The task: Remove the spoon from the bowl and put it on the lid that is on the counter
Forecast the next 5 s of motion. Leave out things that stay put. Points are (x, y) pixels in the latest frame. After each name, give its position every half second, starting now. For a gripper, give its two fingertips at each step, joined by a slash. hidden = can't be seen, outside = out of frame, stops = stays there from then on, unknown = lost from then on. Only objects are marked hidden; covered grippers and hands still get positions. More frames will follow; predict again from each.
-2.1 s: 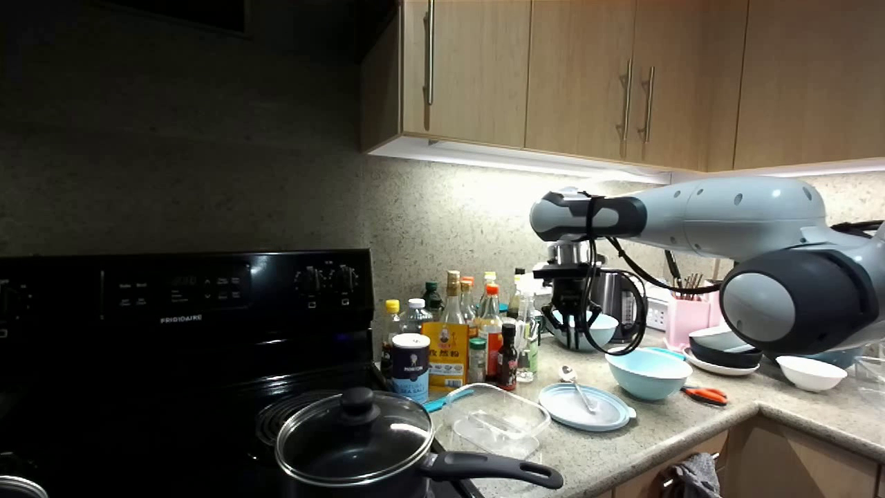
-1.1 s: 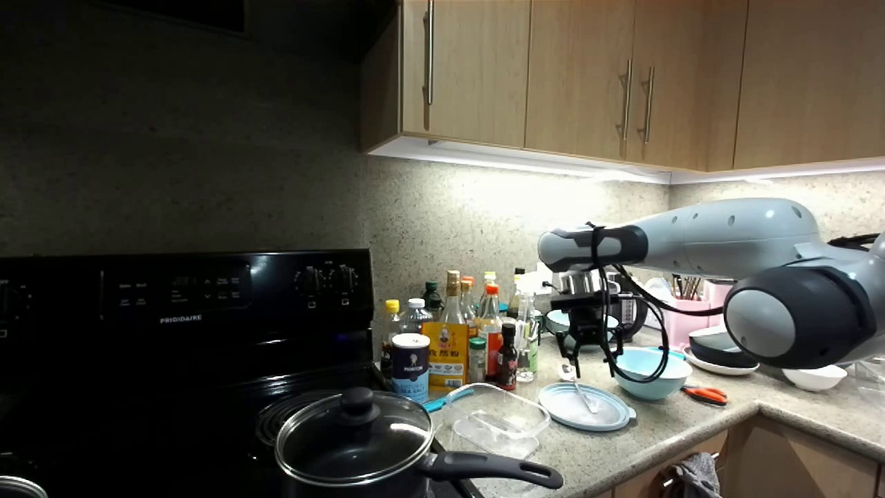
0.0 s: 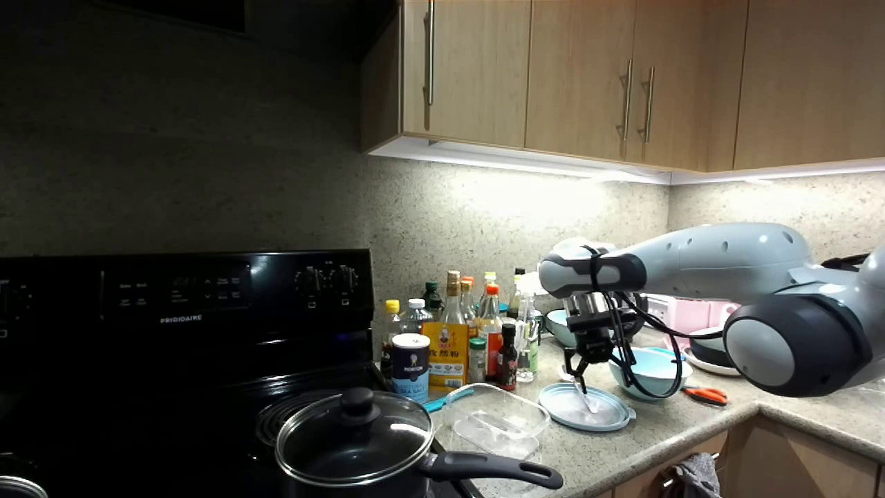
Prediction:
gripper: (627, 387)/(588, 394) (618, 385)/(581, 392) (615, 391)/(583, 398) (609, 386)/(575, 394) (607, 393)/(573, 400) (603, 406)/(569, 413) (602, 402)/(570, 407) (605, 402)/(569, 408) (605, 398)/(570, 405) (600, 394)/(566, 400) (588, 398)/(552, 396)

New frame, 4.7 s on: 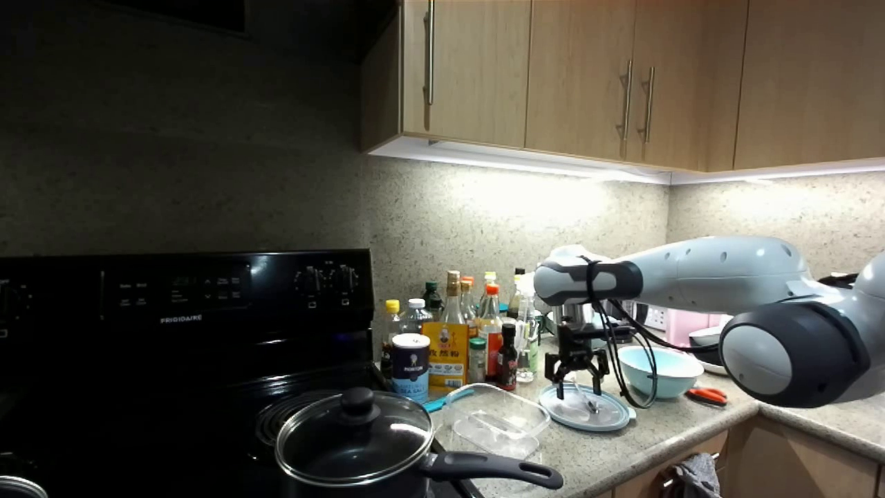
gripper: (597, 395)/(563, 400) (586, 394)/(550, 389) (593, 390)/(557, 383) (590, 399)/(556, 394) (586, 405)/(570, 402) (583, 404)/(579, 403) (587, 412)/(584, 411) (591, 414)/(587, 414) (597, 410)/(574, 408) (596, 399)/(559, 396) (595, 399)/(559, 395)

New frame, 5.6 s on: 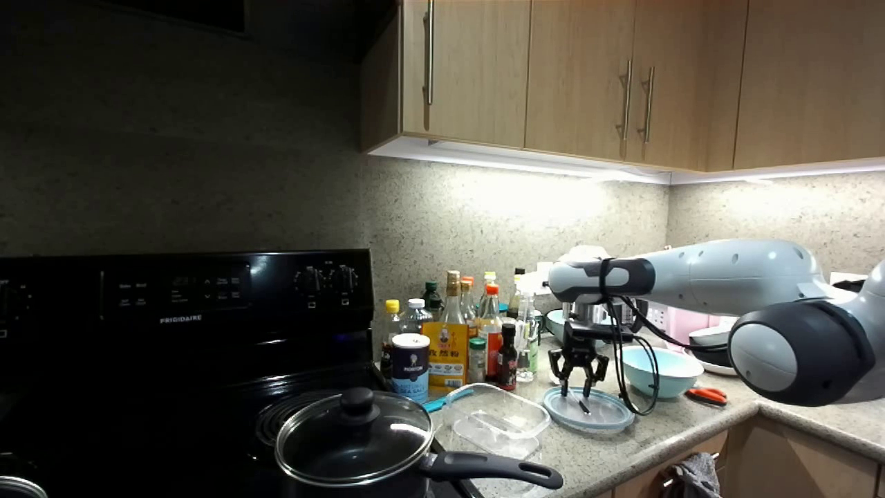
gripper: (586, 398)/(565, 397) (578, 397)/(574, 397) (575, 396)/(571, 396) (576, 395)/(573, 395) (579, 398)/(575, 398) (583, 398)/(579, 398) (572, 385)/(568, 385) (572, 386)/(568, 385) (566, 391)/(562, 391) (569, 398)/(565, 398) (577, 403)/(573, 403)

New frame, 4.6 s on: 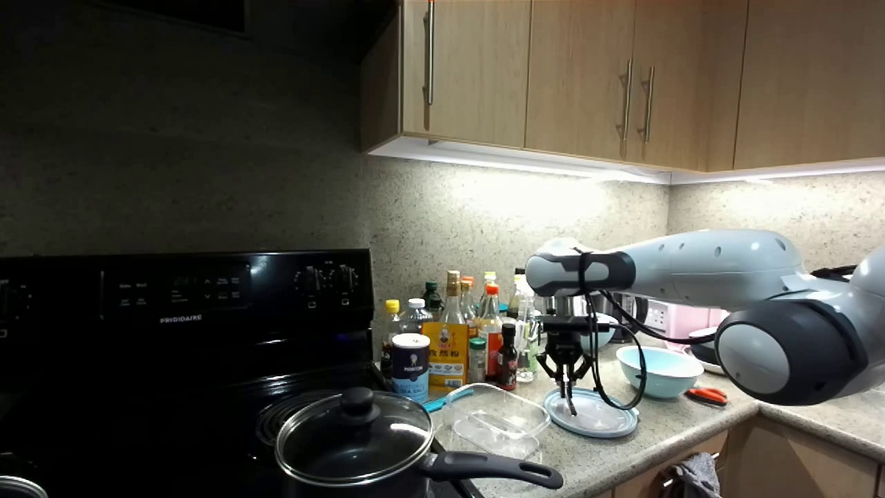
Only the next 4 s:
metal spoon: (567, 393) (570, 395) (569, 395) (572, 401) (564, 405) (559, 409) (548, 405) stops
light blue round lid: (590, 412) (591, 413) (592, 413) (590, 414) (583, 416) (577, 418) (546, 407) stops
gripper: (569, 399)/(565, 398) (576, 403)/(572, 404) (572, 402)/(568, 402) (578, 410)/(574, 410) (572, 412)/(568, 412) (570, 417)/(553, 416) (564, 404)/(531, 398) (553, 385)/(520, 373) (546, 376)/(514, 362)

